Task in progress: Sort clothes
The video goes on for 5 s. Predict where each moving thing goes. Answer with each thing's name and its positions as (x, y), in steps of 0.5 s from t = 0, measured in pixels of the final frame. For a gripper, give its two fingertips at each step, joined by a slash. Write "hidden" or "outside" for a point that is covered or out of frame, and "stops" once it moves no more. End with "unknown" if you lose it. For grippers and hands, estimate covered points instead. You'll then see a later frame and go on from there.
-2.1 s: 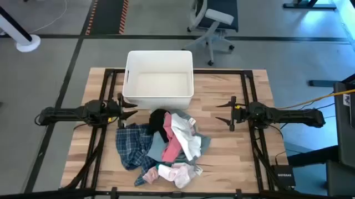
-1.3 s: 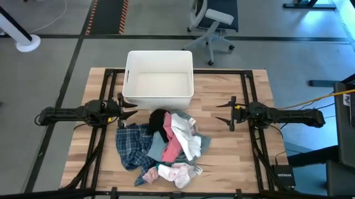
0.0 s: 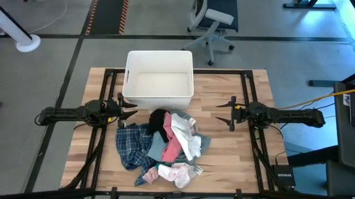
pale pinkish-white garment: (177, 174) (177, 174) (177, 174) (177, 174) (177, 174) (177, 175) (177, 175) (177, 176) (175, 180) (174, 184) (174, 184)
robot's left gripper: (138, 107)/(138, 111) (137, 103)/(138, 108) (134, 100)/(135, 104) (135, 102)/(135, 106) (133, 103)/(132, 108) (147, 105)/(147, 111) (176, 114)/(175, 120) (187, 123)/(185, 132) (184, 132)/(182, 140) (183, 133)/(181, 141) (181, 135)/(180, 138)

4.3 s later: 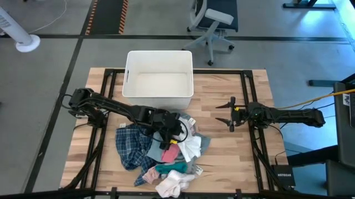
white garment: (187, 139) (188, 138) (189, 136) (188, 129) (182, 104) (176, 80) (171, 68) (169, 76) (168, 84) (166, 88) (166, 88)
robot's left gripper: (184, 133)/(181, 141) (182, 133)/(180, 140) (183, 135)/(182, 136) (184, 129)/(184, 129) (182, 109)/(182, 110) (165, 67)/(165, 68) (158, 62)/(158, 63) (154, 63)/(157, 68) (166, 82)/(167, 89) (172, 111)/(171, 118) (166, 123)/(165, 129)

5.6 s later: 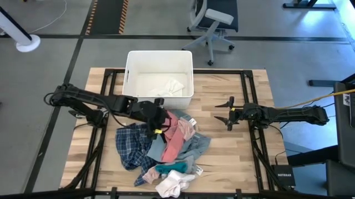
coral pink garment: (172, 136) (172, 136) (172, 136) (174, 133) (175, 129) (171, 113) (158, 81) (151, 62) (154, 64) (153, 69) (148, 81)
light pink garment with tag: (186, 129) (186, 129) (186, 129) (188, 128) (190, 127) (194, 126) (198, 126) stops
robot's left gripper: (171, 119)/(170, 126) (166, 124)/(164, 132) (168, 127)/(165, 134) (169, 130)/(169, 130) (176, 117)/(176, 117) (176, 81)/(176, 81) (156, 43)/(156, 43) (145, 31)/(145, 31) (145, 34)/(146, 35) (145, 48)/(150, 53) (139, 61)/(143, 67)

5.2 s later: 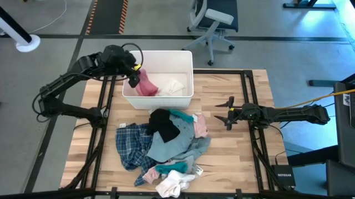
coral pink garment: (145, 85) (150, 90) stops
teal sock: (181, 116) (181, 116) (181, 116) (181, 116) (181, 116) (181, 116) (181, 116) (181, 114) (178, 108) (175, 102) (176, 88)
robot's left gripper: (137, 66)/(140, 71) (137, 68)/(141, 73) (143, 76)/(145, 83) (151, 82)/(152, 90) (156, 93)/(156, 100) stops
robot's right gripper: (215, 116)/(215, 106) (214, 116)/(215, 106) (214, 116)/(215, 106) (214, 115)/(215, 105) (212, 110)/(214, 100) (201, 113)/(202, 103) (196, 119)/(195, 109) (191, 125)/(190, 117) (188, 122)/(188, 121) (183, 102)/(183, 101) (184, 75)/(184, 74)

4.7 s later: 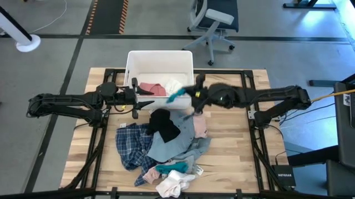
teal sock: (176, 95) (175, 83) (179, 96) stops
teal sock: (171, 167) (171, 167) (171, 167) (171, 167) (171, 167) (171, 167) (171, 167) (172, 168) (172, 167) (175, 155) (167, 123)
robot's left gripper: (154, 94)/(154, 101) (154, 93)/(154, 100) (154, 93)/(154, 100) (154, 94)/(154, 100) (154, 94)/(154, 100) (154, 94)/(154, 101) (154, 94)/(154, 101) (154, 95)/(154, 102) (154, 96)/(154, 102) (154, 96)/(154, 102) (145, 96)/(145, 102)
robot's right gripper: (183, 87)/(183, 86) (183, 75)/(184, 72) (184, 82)/(183, 75) (184, 120)/(180, 112) (191, 149)/(186, 143) (187, 160)/(182, 153) (185, 166)/(180, 158) (183, 169)/(181, 165) (182, 164)/(181, 164) (178, 145)/(177, 145) (169, 114)/(169, 113)

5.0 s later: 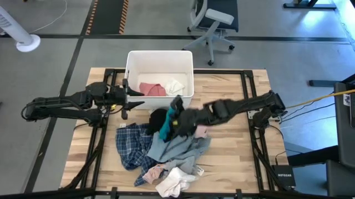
teal sock: (167, 123) (164, 83) (163, 81) (177, 93) stops
robot's right gripper: (169, 114)/(169, 113) (169, 76)/(168, 76) (169, 71)/(169, 71) (176, 78)/(175, 71) (189, 104)/(185, 96) (194, 126)/(190, 119) (193, 157)/(189, 150) (190, 179)/(186, 172) (188, 184)/(183, 177) (190, 187)/(186, 182) (189, 178)/(186, 173)

